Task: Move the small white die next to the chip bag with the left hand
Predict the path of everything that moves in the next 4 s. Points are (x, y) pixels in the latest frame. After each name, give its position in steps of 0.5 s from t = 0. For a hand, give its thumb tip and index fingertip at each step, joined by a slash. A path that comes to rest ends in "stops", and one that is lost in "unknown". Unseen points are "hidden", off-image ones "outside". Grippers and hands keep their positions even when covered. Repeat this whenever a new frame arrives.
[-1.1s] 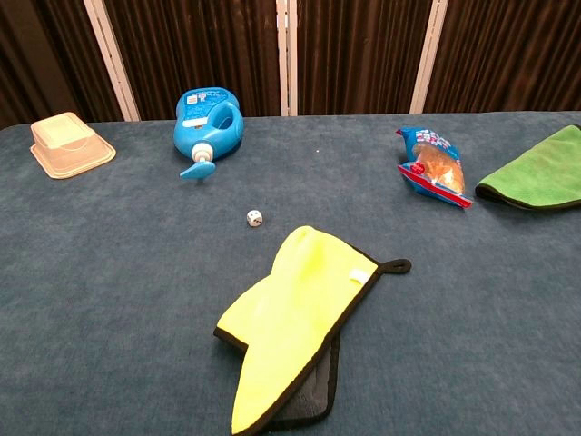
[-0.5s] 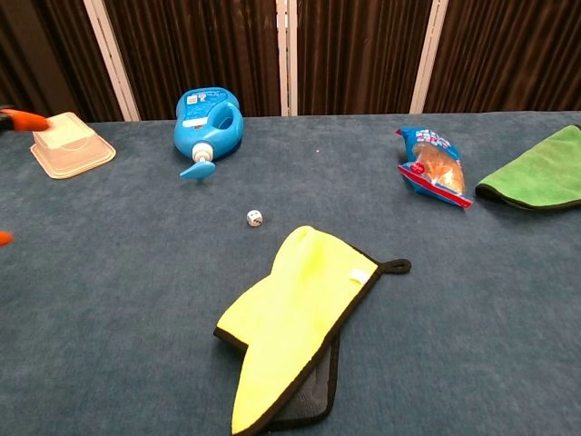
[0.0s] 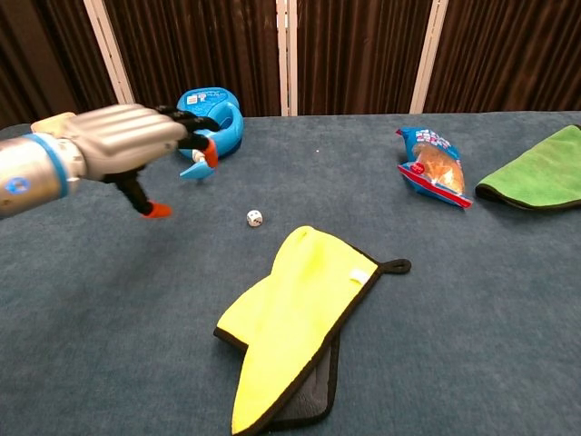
small white die: (254, 218) (254, 218) (254, 218) (254, 218) (254, 214) (249, 189) (241, 152) (281, 202) (372, 175)
robot hand: (169, 211)/(212, 164) (237, 219)/(273, 190) (247, 227)/(275, 206) (246, 226)/(270, 212) (250, 222)/(264, 214) (246, 197)/(260, 191) (238, 161)/(253, 154) (222, 152)/(271, 110) (113, 175)/(169, 66)

